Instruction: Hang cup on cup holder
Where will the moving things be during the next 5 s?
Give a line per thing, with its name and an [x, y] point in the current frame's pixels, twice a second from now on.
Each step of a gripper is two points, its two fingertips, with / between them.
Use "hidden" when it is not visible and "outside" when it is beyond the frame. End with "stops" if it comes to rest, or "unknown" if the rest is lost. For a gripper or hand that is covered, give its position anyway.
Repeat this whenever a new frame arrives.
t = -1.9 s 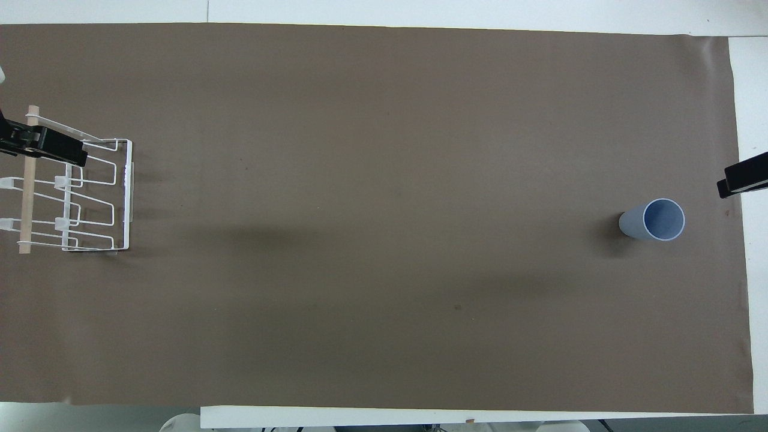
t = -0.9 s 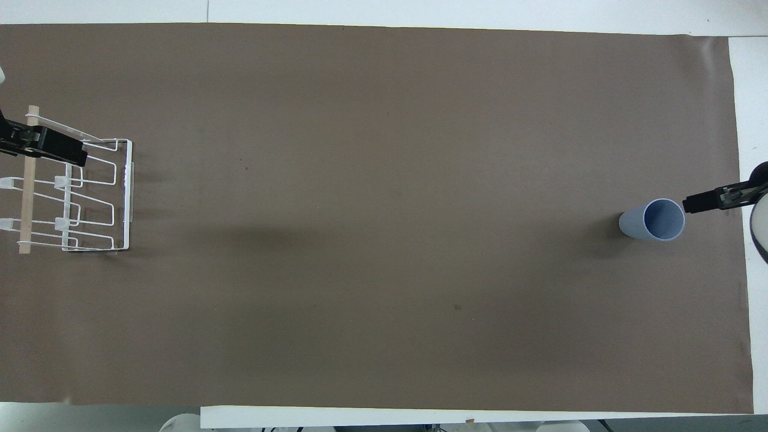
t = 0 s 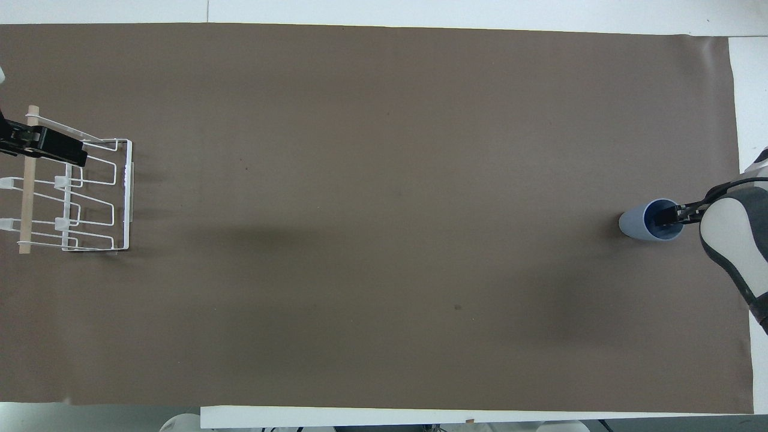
light blue plastic cup: [653, 220] [647, 219] [624, 204] [498, 186] [372, 181] [283, 198] [283, 198] [283, 198] [285, 197] [287, 196] [281, 190]
robot's left gripper: [78, 158]/[15, 148] [78, 158]/[15, 148] [78, 158]/[15, 148] [80, 162]/[16, 152] [60, 175]/outside [146, 160]/[93, 201] [208, 157]/[191, 221] [278, 160]/[264, 227] [294, 164]/[286, 226] [295, 174]/[289, 224] [291, 168]/[286, 218]
robot's right gripper: [690, 217]/[656, 220] [663, 217]/[658, 217] [641, 204]/[639, 205] [512, 189]/[511, 188] [378, 190]/[377, 189] [304, 213]/[302, 211] [306, 211]/[305, 210] [306, 211]/[305, 210] [307, 211]/[305, 210] [308, 210]/[307, 208] [371, 195]/[352, 171]

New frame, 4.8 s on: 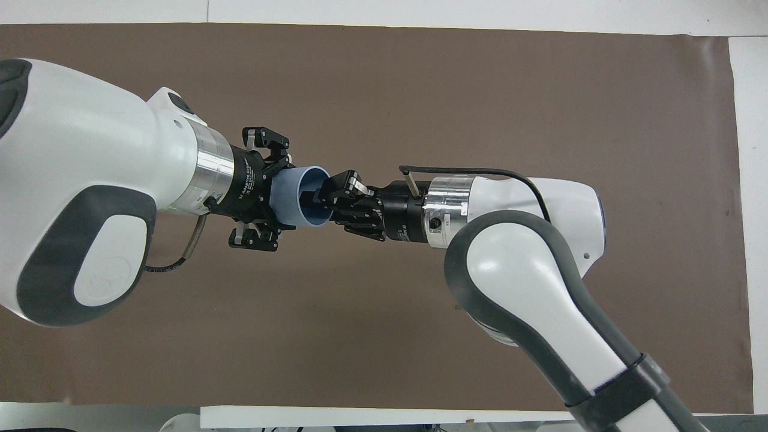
light blue plastic cup: [287, 196] [250, 186] [184, 182] hidden [17, 107] [27, 105] [34, 115] [40, 123] [40, 125] hidden [83, 150]
robot's left gripper: [294, 173]/[289, 222] [255, 163]/[250, 211] [160, 155]/[148, 199] [45, 119]/[27, 161] [16, 95]/outside [23, 92]/outside [31, 104]/[11, 139] [39, 110]/[22, 146] [40, 107]/[20, 151] [18, 92]/[1, 142] outside
robot's right gripper: [321, 206]/[310, 194] [492, 173]/[468, 149] [627, 168]/[584, 166] [758, 161]/[692, 168] outside/[719, 197] outside/[721, 211] outside/[706, 211] outside/[721, 211] stops

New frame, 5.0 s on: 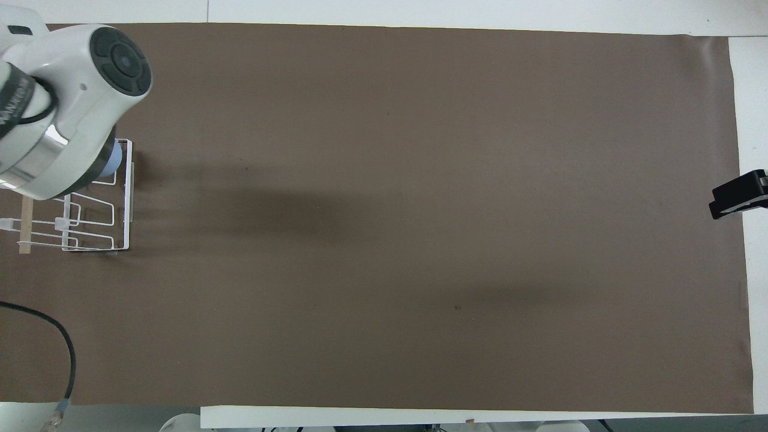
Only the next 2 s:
robot's left gripper: outside [29, 132]/outside [58, 160]/outside [65, 178]/outside [70, 179]/[4, 178]

